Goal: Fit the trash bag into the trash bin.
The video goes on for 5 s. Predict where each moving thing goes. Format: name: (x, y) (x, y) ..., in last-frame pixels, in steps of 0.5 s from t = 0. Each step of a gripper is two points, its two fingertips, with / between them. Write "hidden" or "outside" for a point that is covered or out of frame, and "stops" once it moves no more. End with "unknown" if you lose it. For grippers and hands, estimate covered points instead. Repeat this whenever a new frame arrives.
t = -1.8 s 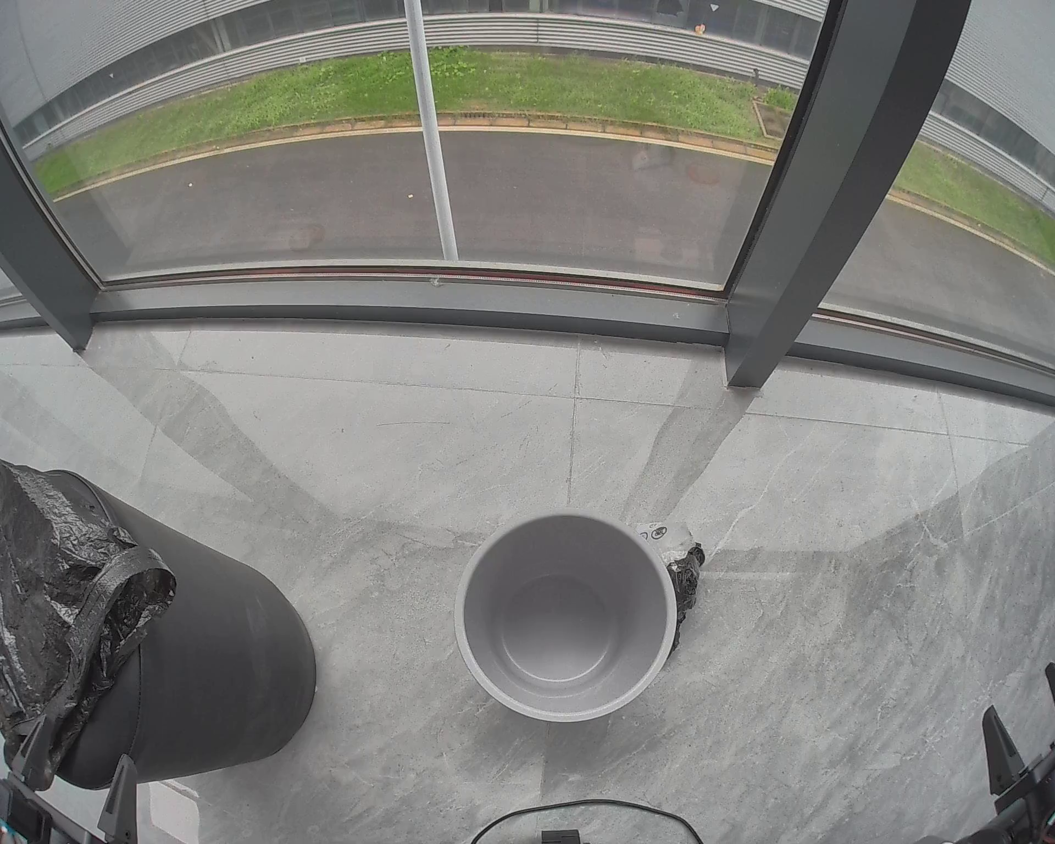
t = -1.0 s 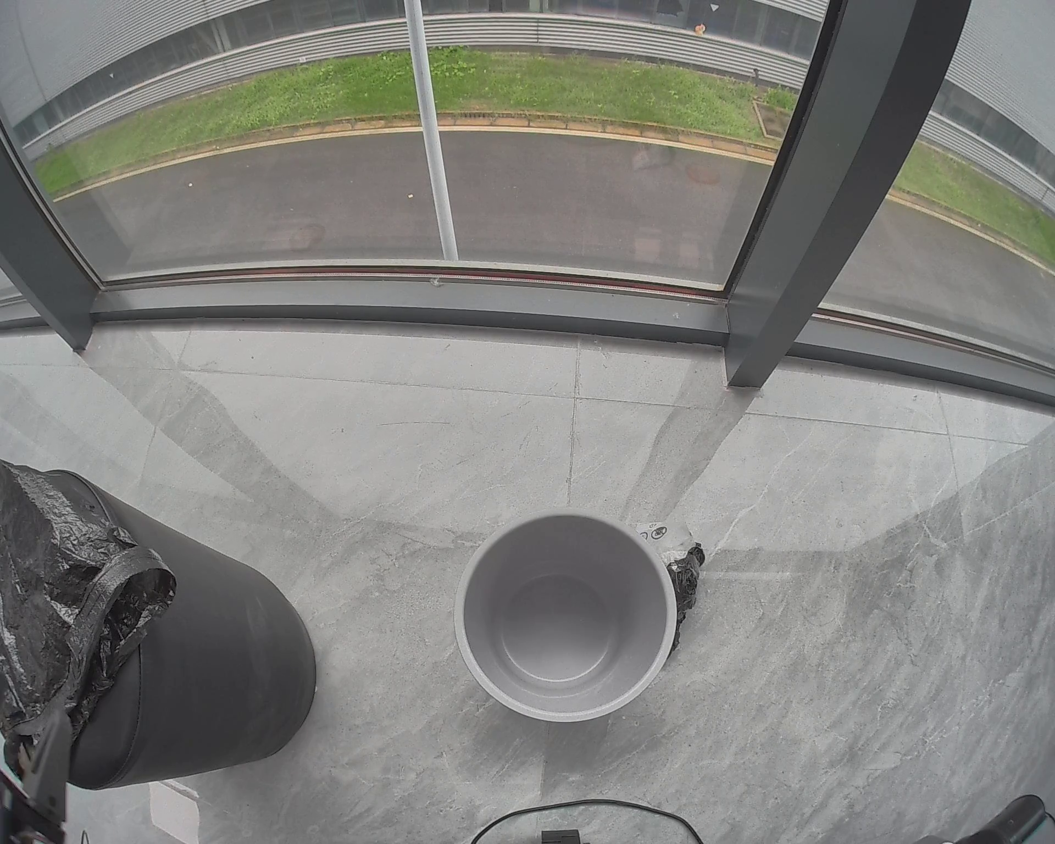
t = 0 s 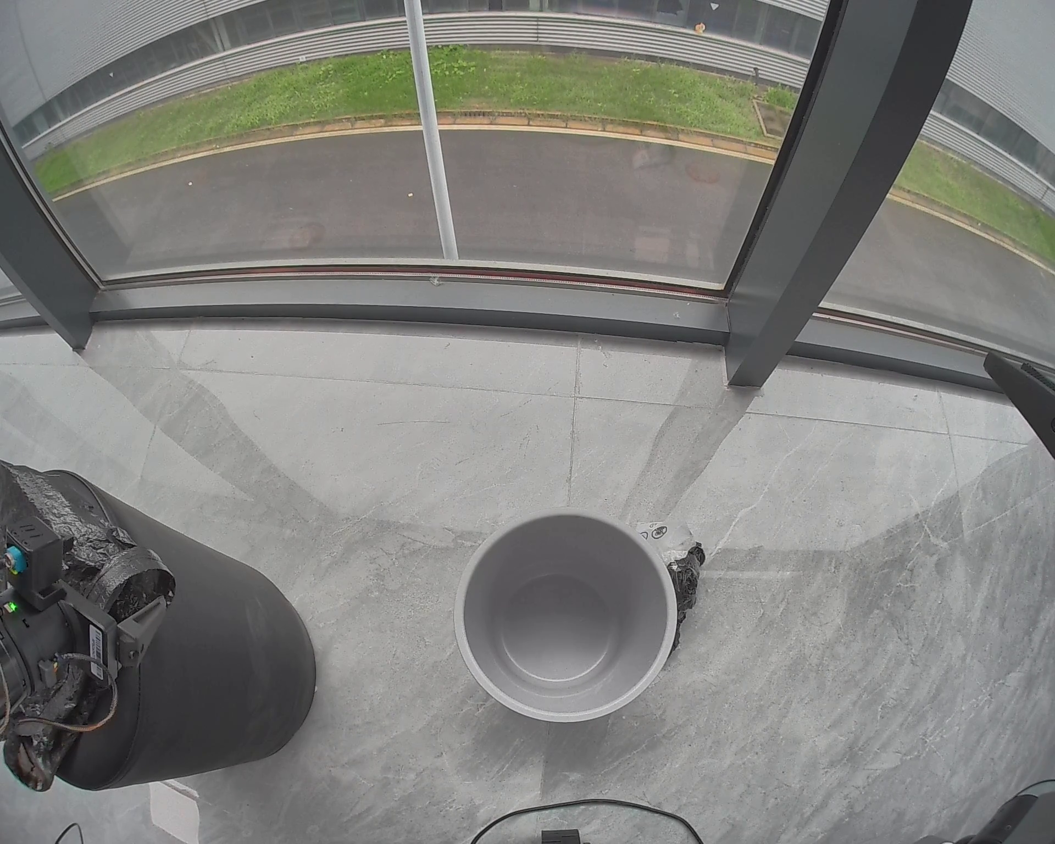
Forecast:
black trash bag: (63, 607) (63, 607) (63, 604) (55, 593) (71, 557) (169, 433) (227, 312) (236, 296) (236, 305) (236, 302) (227, 297)
robot's left gripper: (77, 544)/(162, 603) (62, 555)/(145, 604) (85, 544)/(141, 574) (104, 525)/(107, 526) (93, 404)/(95, 402) (166, 254)/(166, 249) (129, 71)/(128, 64) (149, 60)/(148, 53) (172, 54)/(170, 46) (183, 56)/(181, 46) (170, 59)/(167, 49)
robot's right gripper: (995, 358)/(1026, 370) (989, 368)/(1022, 378) (989, 370)/(1021, 380) (992, 367)/(1024, 378) (950, 398)/(993, 396) (769, 438)/(852, 420) (550, 515)/(672, 465) (434, 608)/(566, 533) (385, 588)/(520, 523) (386, 536)/(518, 480) (373, 537)/(503, 482)

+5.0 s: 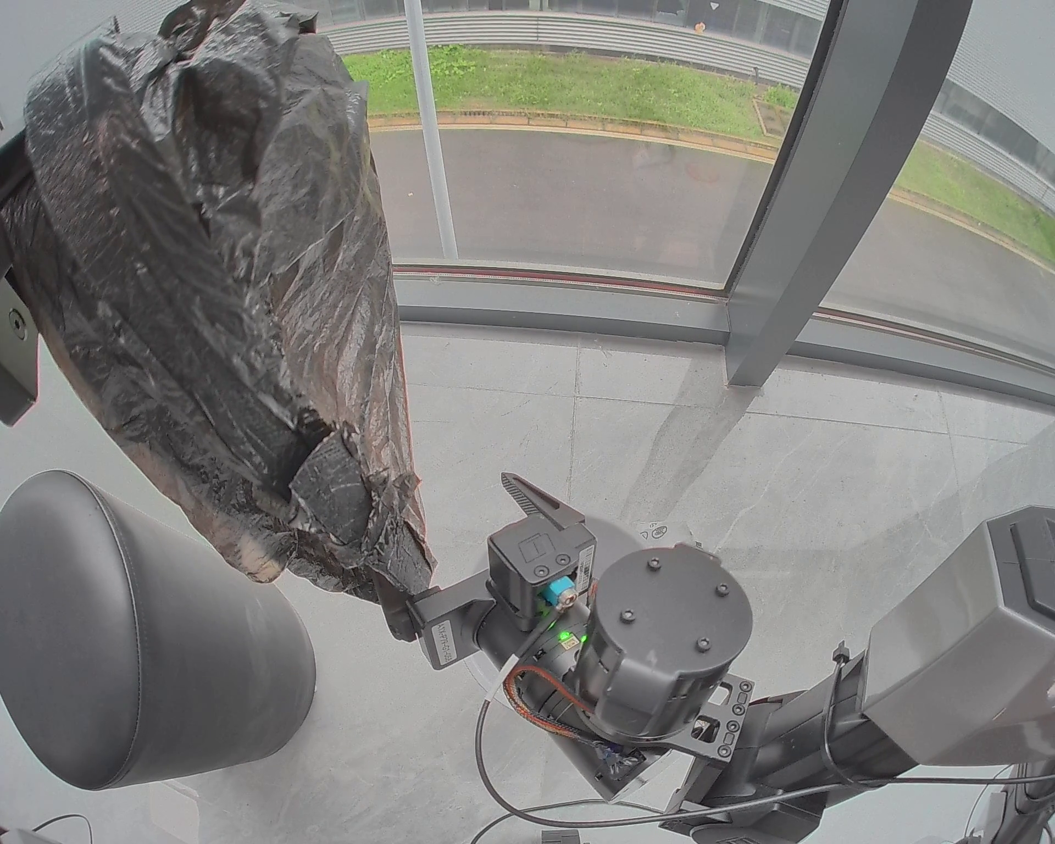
black trash bag: (227, 297) (257, 320) (297, 359) (388, 445) (507, 557) (585, 611) (651, 649) (657, 660) (603, 657) (560, 634) (536, 604)
robot's left gripper: (170, 59)/(167, 49) (170, 64)/(167, 54) (211, 209)/(207, 199) (311, 335)/(308, 328) (391, 464)/(388, 458) (478, 627)/(478, 623) (535, 642)/(536, 640) (580, 668)/(581, 666) (547, 626)/(547, 624) (506, 582)/(506, 579) (471, 539)/(471, 537)
robot's right gripper: (373, 537)/(503, 482) (436, 502)/(444, 499) (523, 467)/(529, 465) (582, 475)/(586, 473) (701, 518)/(705, 516) (805, 636)/(809, 633) (820, 618)/(823, 616) (807, 616)/(811, 614) (693, 618)/(697, 617) (650, 615)/(654, 615) (621, 571)/(625, 571)

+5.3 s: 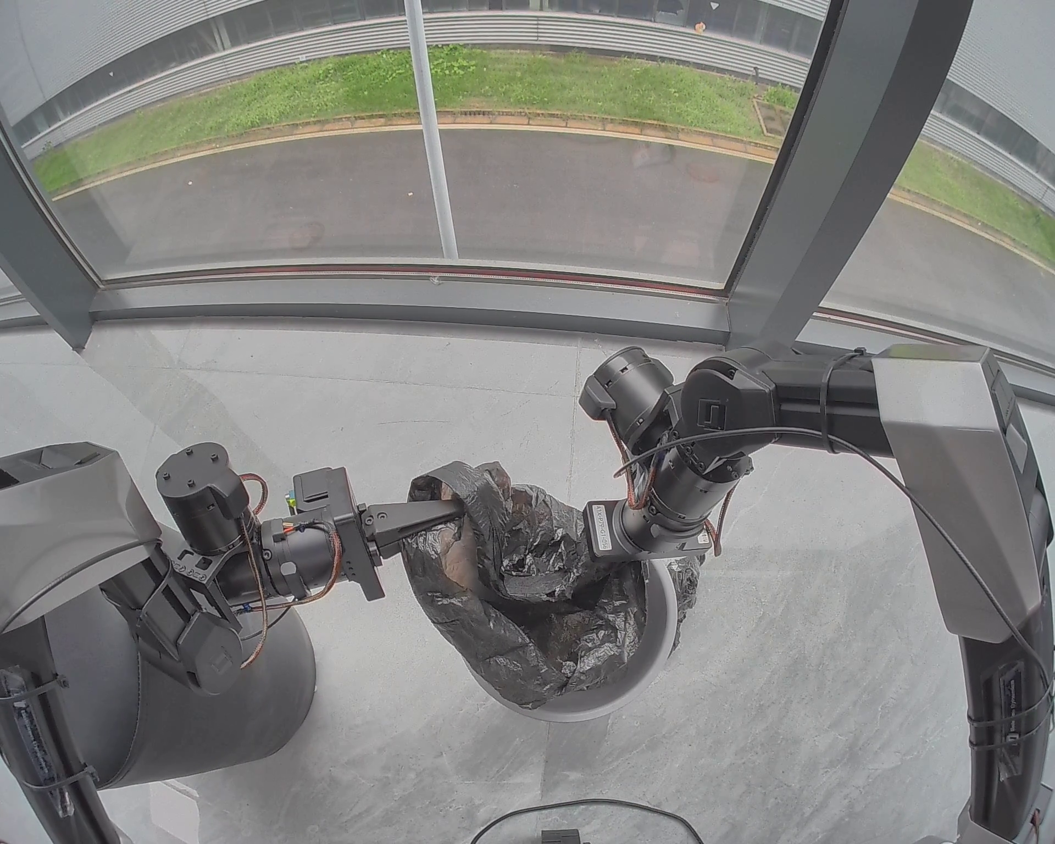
black trash bag: (524, 585) (527, 599) (535, 609) (532, 617) (540, 621) (547, 626) (551, 632) (556, 638) (555, 636) (553, 636) (565, 640)
robot's left gripper: (462, 516)/(461, 513) (463, 552)/(463, 550) (468, 588)/(468, 586) (474, 597)/(474, 595) (473, 596)/(473, 593) (476, 600)/(476, 597) (480, 610)/(480, 608) (478, 626)/(478, 624) (472, 598)/(473, 596) (447, 561)/(450, 561) (474, 598)/(477, 599)
robot's right gripper: (617, 565)/(621, 565) (615, 573)/(619, 572) (612, 537)/(616, 537) (598, 593)/(602, 593) (614, 615)/(617, 614) (658, 620)/(661, 619) (669, 645)/(672, 645) (667, 651)/(670, 651) (668, 653)/(672, 652) (666, 649)/(670, 649) (681, 667)/(684, 666)

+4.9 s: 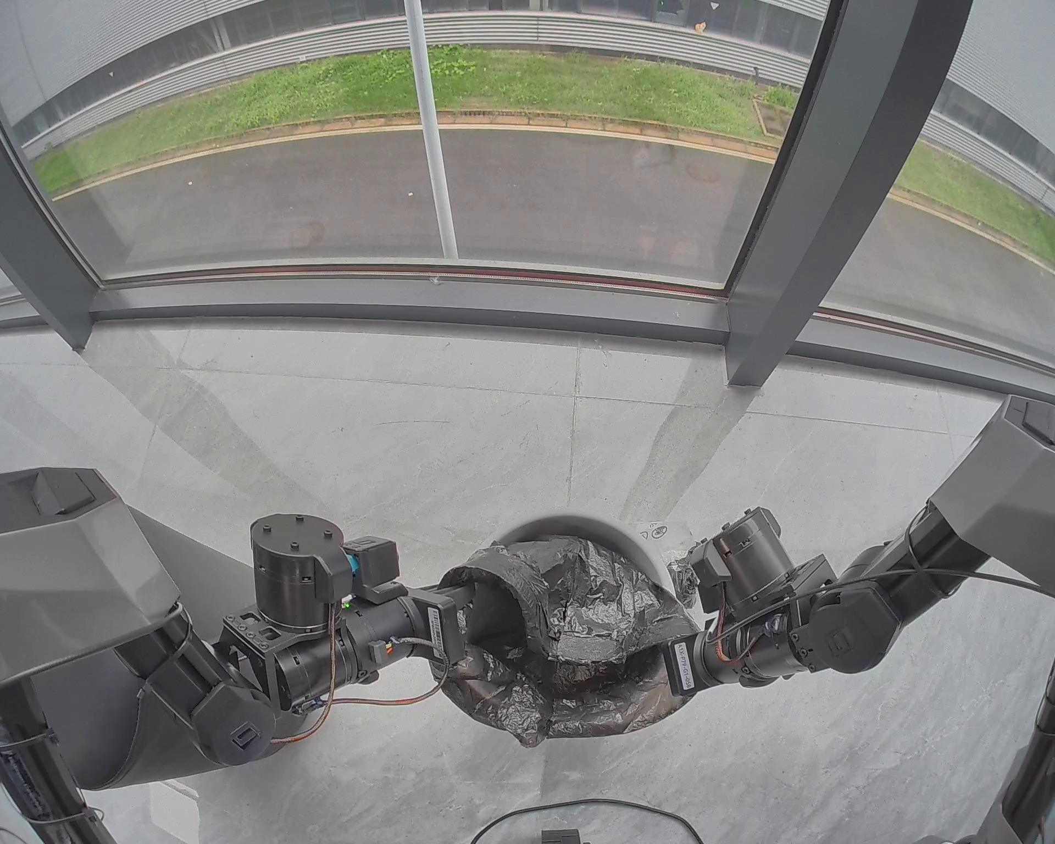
black trash bag: (564, 640) (570, 643) (569, 643) (561, 640) (563, 640) (560, 640) (559, 640) (559, 640) (559, 636) (560, 625) (560, 614)
robot's left gripper: (471, 590)/(474, 591) (481, 613)/(484, 614) (482, 613)/(484, 614) (482, 612)/(484, 613) (484, 592)/(487, 593) (488, 589)/(490, 589) (494, 593)/(496, 593) (495, 593)/(497, 593) (495, 596)/(497, 596) (495, 592)/(498, 592) (480, 582)/(483, 582)
robot's right gripper: (678, 663)/(682, 662) (672, 657)/(675, 656) (669, 666)/(673, 665) (632, 659)/(712, 639) (588, 615)/(672, 589) (529, 658)/(612, 620) (538, 667)/(613, 624) (538, 660)/(611, 619) (573, 636)/(577, 635) (590, 616)/(594, 614) (612, 562)/(616, 560)

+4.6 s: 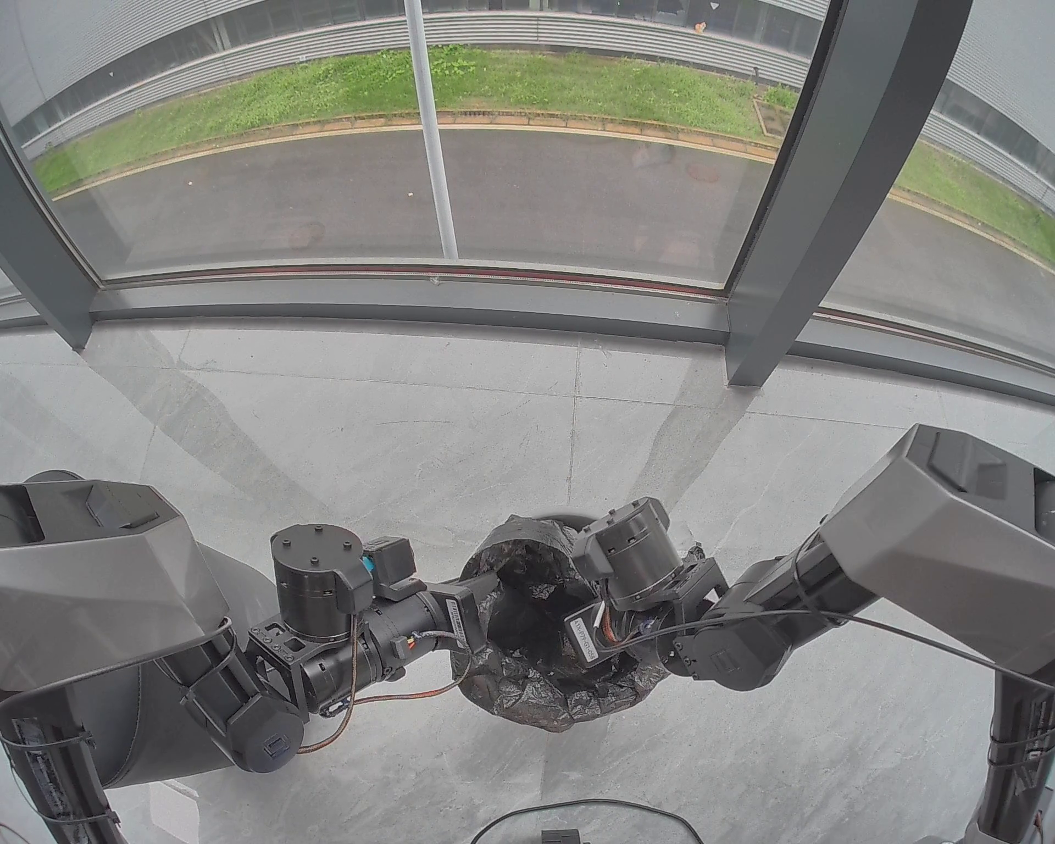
black trash bag: (560, 623) (560, 612) (560, 601) (560, 594) (559, 589) (560, 584) (564, 576) (567, 570) (567, 574) stops
gray round trash bin: (565, 617) (564, 611) (562, 606) (562, 600) (561, 595) (561, 589) stops
robot's left gripper: (493, 580)/(496, 581) (479, 582)/(482, 582) (458, 562)/(460, 562) (461, 549)/(463, 549) (449, 549)/(451, 549) (440, 542)/(457, 542) (402, 522)/(466, 516) (395, 521)/(458, 515) (396, 524)/(459, 518) (368, 531)/(428, 522) (371, 552)/(431, 544)
robot's right gripper: (595, 606)/(599, 604) (613, 555)/(617, 553) (619, 507)/(623, 506) (613, 486)/(617, 484) (614, 486)/(617, 484) (603, 479)/(607, 477) (599, 461)/(602, 459) (594, 454)/(603, 451) (556, 459)/(639, 435) (558, 445)/(642, 423) (552, 460)/(637, 439)

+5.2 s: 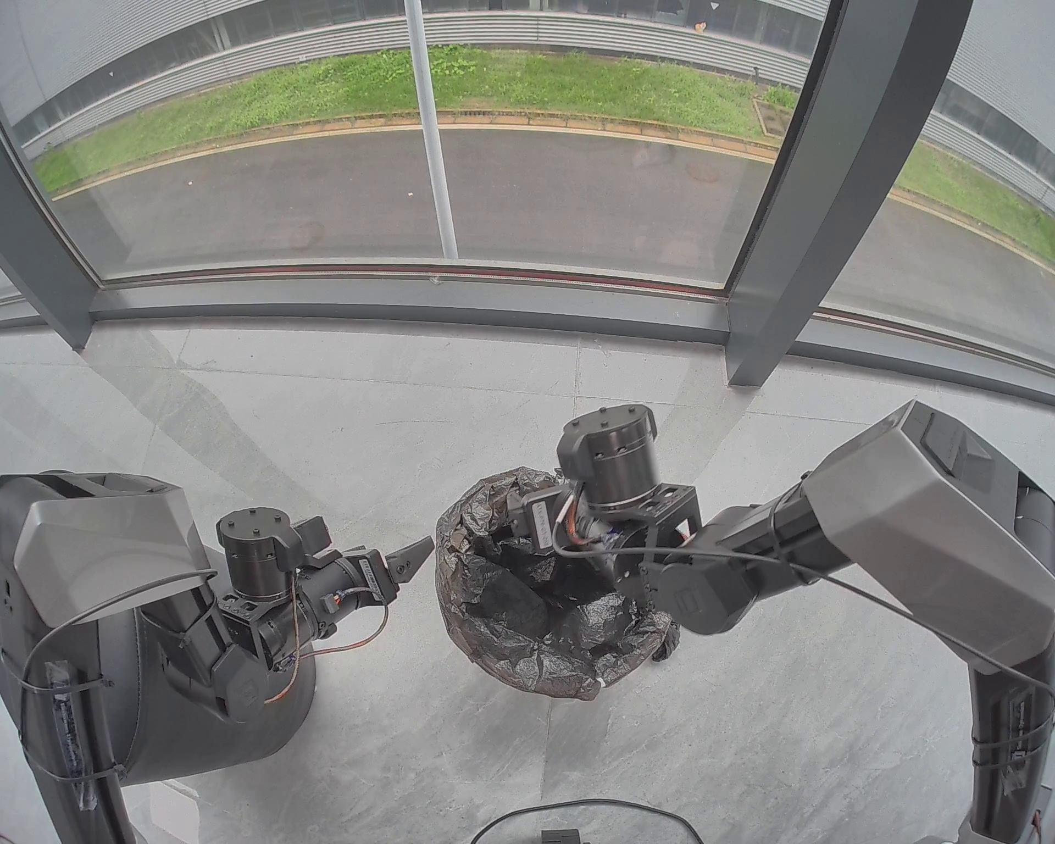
robot's left gripper: (369, 553)/(432, 545) (371, 546)/(431, 533) (372, 554)/(433, 543) (373, 556)/(434, 545) (374, 561)/(435, 550) (374, 560)/(436, 551) (375, 562)/(437, 552) (377, 570)/(439, 561) (380, 576)/(442, 568) stops
robot's right gripper: (516, 498)/(603, 474) (485, 536)/(568, 510) (507, 541)/(583, 517) (499, 534)/(579, 509) (527, 494)/(618, 474) (677, 446)/(757, 440) (684, 491)/(757, 495) (693, 668)/(761, 662) (706, 697)/(774, 687) (678, 591)/(743, 596) (638, 587)/(701, 577)

